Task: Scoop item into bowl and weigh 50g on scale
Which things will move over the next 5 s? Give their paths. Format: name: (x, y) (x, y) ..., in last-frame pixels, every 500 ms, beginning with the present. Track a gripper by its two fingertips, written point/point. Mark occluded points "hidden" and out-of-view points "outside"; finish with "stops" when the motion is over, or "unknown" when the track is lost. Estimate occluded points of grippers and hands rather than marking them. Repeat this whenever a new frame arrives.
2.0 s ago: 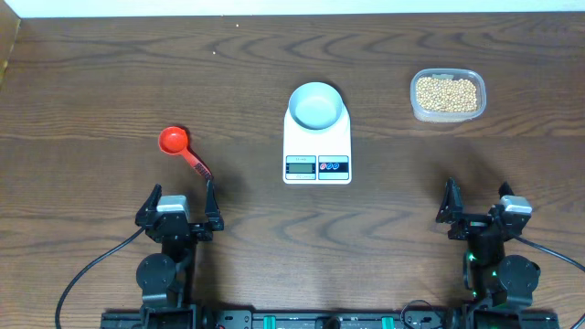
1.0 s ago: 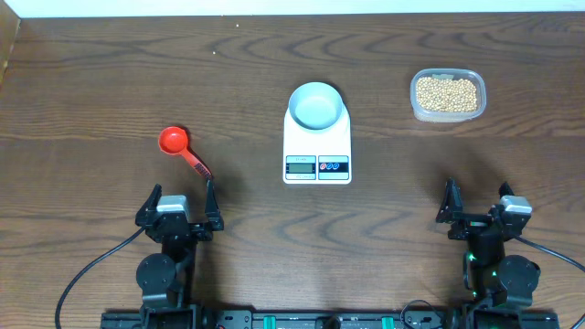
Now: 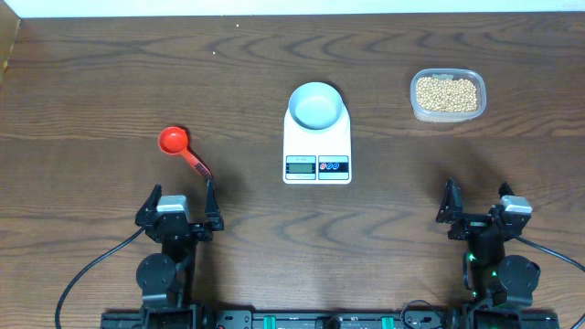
red measuring scoop: (182, 149) (182, 149) (182, 149) (182, 149) (182, 149) (182, 149) (182, 149) (182, 149) (182, 149) (197, 143) (261, 129)
robot's left gripper: (162, 185)/(210, 184) (163, 185)/(211, 185) (167, 188)/(213, 187) (163, 180)/(210, 177) (146, 147)/(193, 137) (128, 149)/(163, 132) (140, 146)/(163, 134) (153, 142)/(169, 134) (161, 143)/(166, 141) (165, 131)/(166, 131) (242, 114)/(242, 113)

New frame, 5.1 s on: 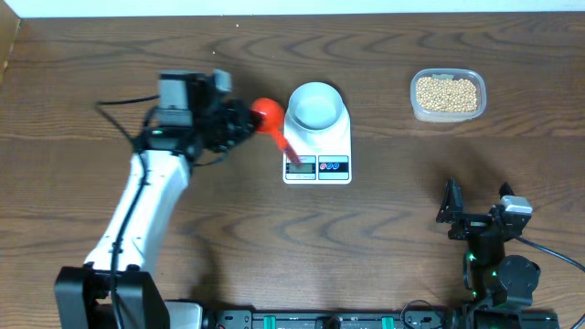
red measuring scoop: (273, 126) (323, 146) (322, 129) (322, 119) (326, 130) (329, 137) (335, 143) (335, 143) (336, 144) stops
robot's left gripper: (263, 119)/(264, 118) (313, 135)/(314, 135) (314, 120)/(315, 119) (307, 115)/(308, 114) (305, 140)/(306, 139) (311, 146)/(312, 144) (315, 148)/(316, 147) (315, 150)/(316, 149) (314, 150)/(315, 148) (317, 150)/(318, 149) (310, 159)/(327, 142)
robot's right gripper: (452, 180)/(501, 185) (441, 181)/(485, 183) (418, 191)/(450, 178) (400, 149)/(420, 137) (354, 139)/(372, 137) (344, 146)/(351, 145) (340, 148)/(343, 148) stops

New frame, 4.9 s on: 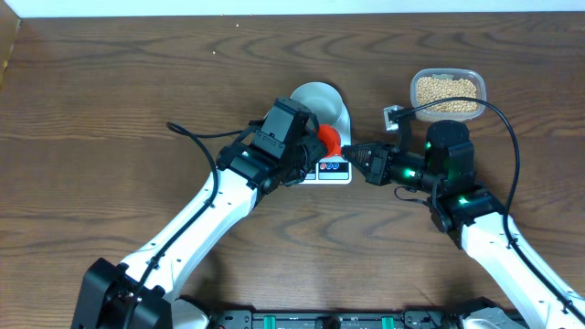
red measuring scoop: (339, 144) (360, 145) (399, 145) (436, 135) (447, 125) (447, 119) stops
robot's left gripper: (312, 156)/(325, 144) (307, 160)/(330, 143) (300, 165)/(326, 161) (300, 162)/(325, 164) (301, 158)/(327, 161) (316, 160)/(318, 160) (322, 171)/(323, 171) (321, 163)/(322, 163) stops
robot's right gripper: (343, 150)/(343, 150) (357, 151)/(357, 151) (399, 153)/(399, 153) (442, 138)/(442, 138) (444, 129)/(444, 129) (440, 124)/(440, 124) stops

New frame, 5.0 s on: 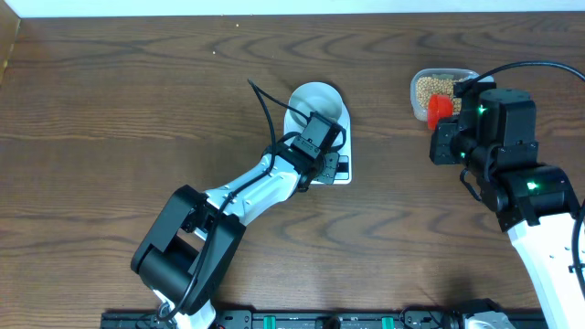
robot's left gripper: (322, 161)/(324, 162) (322, 163)/(324, 163) (325, 165)/(327, 166) (324, 164)/(325, 164) (324, 163)/(325, 164) (321, 160)/(322, 160) (318, 149)/(320, 150) (316, 162)/(318, 162) (319, 162)/(320, 162) stops

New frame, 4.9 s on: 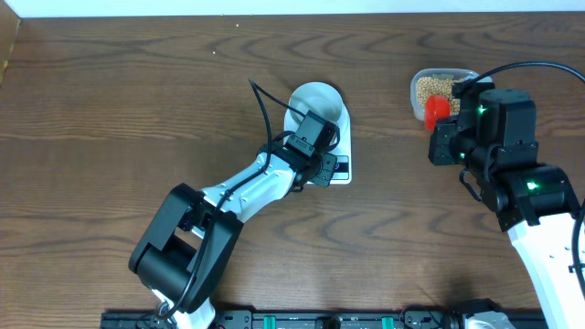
robot's left gripper: (322, 164)/(323, 165) (324, 164)/(325, 165) (323, 164)/(324, 164) (321, 163)/(322, 163) (323, 148)/(324, 149) (325, 140)/(326, 141) (325, 163)/(326, 164) stops

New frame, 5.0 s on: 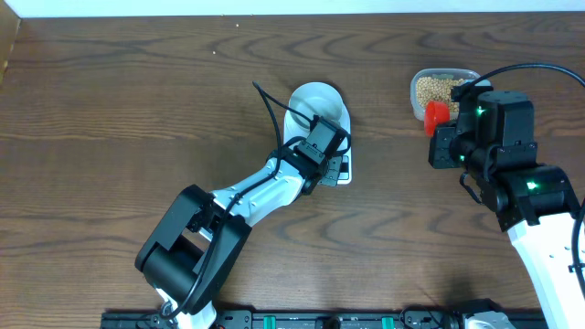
robot's left gripper: (324, 163)/(325, 163) (329, 159)/(330, 159) (342, 136)/(344, 137) (341, 140)/(342, 141) (333, 162)/(334, 162) (325, 167)/(326, 167) (324, 164)/(325, 164) (323, 164)/(324, 164) (321, 165)/(322, 165) (322, 160)/(323, 160) (321, 141)/(322, 142)

